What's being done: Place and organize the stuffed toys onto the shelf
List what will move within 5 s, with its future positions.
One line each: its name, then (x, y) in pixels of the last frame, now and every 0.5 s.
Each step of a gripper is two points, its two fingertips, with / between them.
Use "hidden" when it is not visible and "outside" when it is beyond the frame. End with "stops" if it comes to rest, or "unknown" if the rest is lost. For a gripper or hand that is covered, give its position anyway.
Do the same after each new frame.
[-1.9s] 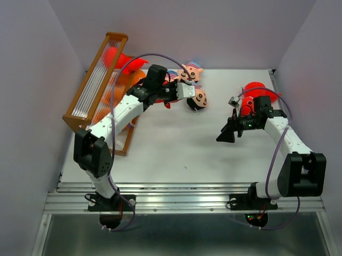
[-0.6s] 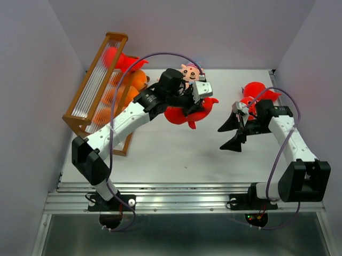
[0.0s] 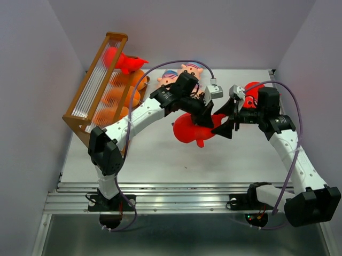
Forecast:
red shark plush: (196, 128) (196, 131) (195, 135) (196, 140) (196, 125) (195, 118) (195, 111) (195, 105) (195, 105) (185, 103) (165, 95)
robot's left gripper: (214, 127)/(214, 127) (213, 132)/(213, 132) (212, 134)/(212, 134) (202, 112)/(207, 130) (191, 111)/(201, 133) (193, 110)/(204, 128) (190, 104)/(201, 120) (190, 102)/(199, 114) (197, 109)/(197, 109) (184, 107)/(184, 107) (167, 102)/(167, 102)
robot's right gripper: (210, 130)/(213, 114) (212, 138)/(214, 121) (213, 135)/(213, 135) (211, 136)/(211, 136) (211, 121)/(211, 121) (210, 107)/(210, 107) (210, 104)/(210, 104) (209, 105)/(209, 105) (209, 106)/(209, 106) (209, 107)/(210, 107) (211, 111)/(213, 110)

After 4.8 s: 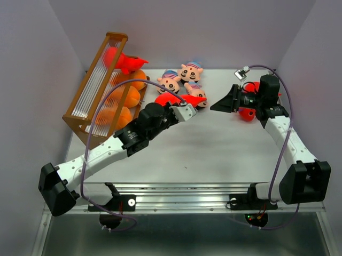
red shark plush: (177, 102) (152, 88) (134, 82) (126, 76) (124, 78) (122, 78) stops
robot's left gripper: (176, 107)/(176, 107) (153, 90)/(153, 90) (138, 83)/(138, 83) (130, 77)/(130, 77) (127, 82)/(127, 82) (125, 81)/(125, 81) (126, 81)/(126, 81) (126, 79)/(126, 79) (123, 75)/(127, 83) (123, 73)/(130, 82) (126, 76)/(134, 84)
robot's right gripper: (210, 107)/(212, 106) (213, 114)/(216, 113) (216, 122)/(218, 122) (218, 124)/(219, 123) (218, 124)/(219, 123) (219, 123)/(220, 122) stops

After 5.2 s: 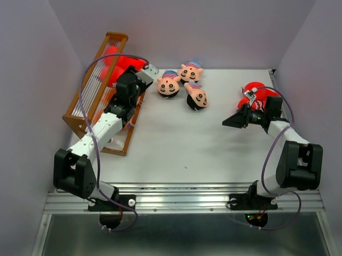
red shark plush: (254, 109) (254, 109) (254, 109) (254, 109) (254, 109) (254, 109) (254, 110) (250, 112) (230, 122) (223, 132) (219, 137)
robot's left gripper: (126, 72)/(137, 80) (126, 56)/(138, 57) (129, 80)/(135, 80) (118, 91)/(137, 91) (119, 111)/(138, 113) (123, 118)/(141, 121) (127, 116)/(144, 121) (137, 117)/(152, 125) (172, 135)/(184, 147) (194, 133)/(205, 149) (205, 136)/(218, 150)
robot's right gripper: (222, 122)/(222, 122) (222, 122)/(222, 122) (222, 122)/(222, 121) (225, 121)/(226, 119) (240, 97)/(253, 94) (248, 108)/(263, 99) (251, 112)/(254, 110) (249, 114)/(249, 114) (233, 125)/(233, 125) (225, 137)/(225, 137) (222, 137)/(222, 137)

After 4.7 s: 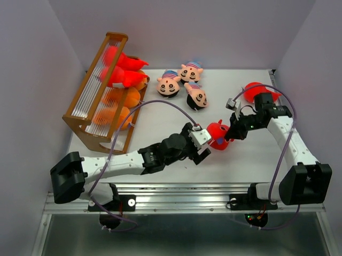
red shark plush: (220, 135) (219, 137) (221, 136) (223, 134) (214, 132) (202, 139) (203, 148) (202, 150) (201, 151) (203, 146) (209, 130)
robot's left gripper: (198, 134)/(209, 150) (207, 134)/(219, 149) (208, 133)/(216, 140) (212, 132)/(212, 132) (204, 130)/(204, 130) (191, 138)/(191, 138) (191, 146)/(191, 147) (190, 149)/(190, 149) (188, 150)/(188, 150) (191, 145)/(191, 145) (182, 114)/(194, 125)
robot's right gripper: (224, 137)/(224, 137) (221, 138)/(221, 138) (220, 140)/(220, 140) (218, 134)/(218, 133) (218, 133)/(219, 127) (218, 135)/(220, 125) (213, 144)/(213, 132) (214, 148)/(212, 132) (212, 154)/(207, 138) (208, 149)/(208, 149) (218, 125)/(218, 125)

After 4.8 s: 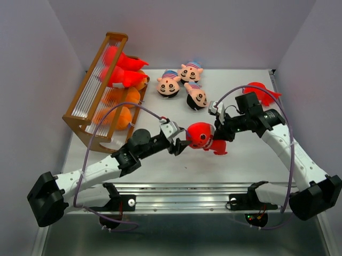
red shark plush: (205, 138) (216, 119) (219, 111) (216, 114) (215, 119) (215, 125) (203, 120) (200, 115) (192, 104) (178, 93) (158, 96)
robot's left gripper: (185, 129)/(192, 140) (183, 104)/(198, 109) (183, 99)/(198, 98) (198, 113)/(213, 107) (202, 114)/(216, 107) (208, 114)/(208, 114) (191, 108)/(191, 108) (190, 106)/(190, 106) (180, 97)/(180, 97) (143, 70)/(154, 68) (99, 57)/(123, 62)
robot's right gripper: (212, 137)/(212, 137) (226, 116)/(226, 116) (227, 112)/(227, 112) (220, 117)/(220, 117) (218, 123)/(218, 123) (216, 128)/(217, 126) (210, 140)/(216, 120) (207, 137)/(212, 120) (203, 118)/(204, 115) (195, 98)/(196, 95) (162, 109)/(162, 107)

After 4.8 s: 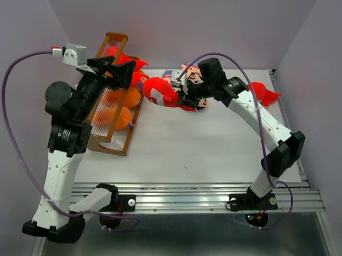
red shark plush: (166, 94) (146, 99) (126, 103) (116, 103) (111, 99) stops
robot's left gripper: (115, 56)/(135, 60) (92, 61)/(118, 66) (89, 70)/(114, 76) (92, 78)/(116, 84) (93, 83)/(117, 88) (93, 85)/(116, 90) (92, 88)/(115, 93) (93, 88)/(115, 93) (94, 88)/(116, 93) (107, 93)/(127, 97) (123, 101)/(140, 104)
robot's right gripper: (177, 103)/(177, 100) (147, 111)/(147, 108) (138, 112)/(138, 109) (127, 110)/(127, 108) (122, 108)/(122, 105) (121, 107)/(121, 100) (121, 109)/(122, 94) (125, 116)/(126, 98) (129, 112)/(129, 92) (172, 107)/(176, 87) (239, 100)/(254, 91)

